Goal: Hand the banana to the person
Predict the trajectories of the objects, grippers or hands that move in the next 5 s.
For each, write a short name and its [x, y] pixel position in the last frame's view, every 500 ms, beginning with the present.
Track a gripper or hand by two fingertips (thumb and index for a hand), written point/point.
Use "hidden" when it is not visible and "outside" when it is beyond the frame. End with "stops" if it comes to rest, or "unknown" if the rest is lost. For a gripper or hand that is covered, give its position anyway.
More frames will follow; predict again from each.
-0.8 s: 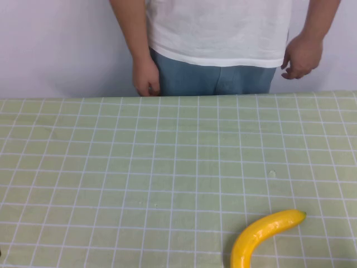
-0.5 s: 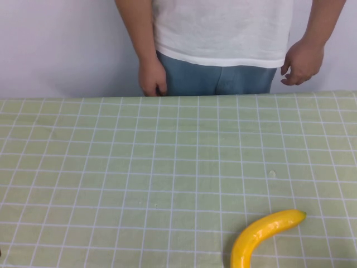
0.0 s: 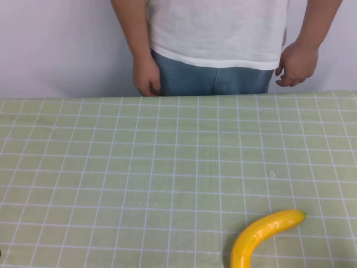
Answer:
yellow banana: [261, 233] [261, 233] [261, 233] [261, 233] [261, 233] [261, 233] [257, 225] [252, 211] [236, 136] [206, 60] [189, 93]
hand on the left: [157, 92]/[155, 97] [157, 94]/[153, 99] [160, 93]/[157, 98] [163, 93]/[159, 98] [163, 93]/[159, 98] [163, 93]/[159, 98] [167, 91]/[165, 97] [172, 88]/[175, 94] [155, 93]/[180, 119] [132, 102]/[184, 149] [136, 112]/[177, 120]
hand on the right: [276, 75]/[276, 82] [272, 71]/[271, 78] [274, 69]/[273, 75] [276, 68]/[276, 75] [277, 67]/[276, 74] [277, 67]/[277, 74] [278, 67]/[277, 74] [278, 67]/[277, 75] [280, 67]/[280, 75] stops
robot's right gripper: outside outside outside outside outside [287, 232]/[297, 203] [283, 247]/[279, 214] [284, 238]/[283, 223] [276, 144]/[282, 127] [239, 74]/[244, 57] [222, 104]/[223, 88]

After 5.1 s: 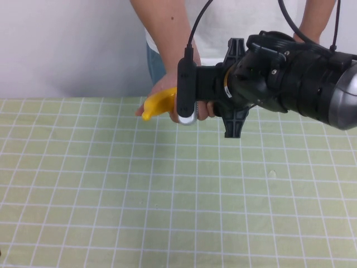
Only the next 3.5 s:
yellow banana: [187, 98] [181, 102] [185, 98] stops
hand on the left: [136, 114]/[175, 114] [131, 116]/[168, 100] stops
robot's right gripper: [222, 104]/[223, 88] [217, 114]/[226, 79] [232, 82]/[250, 43] [265, 68]/[271, 57] [292, 76]/[292, 76] outside outside outside

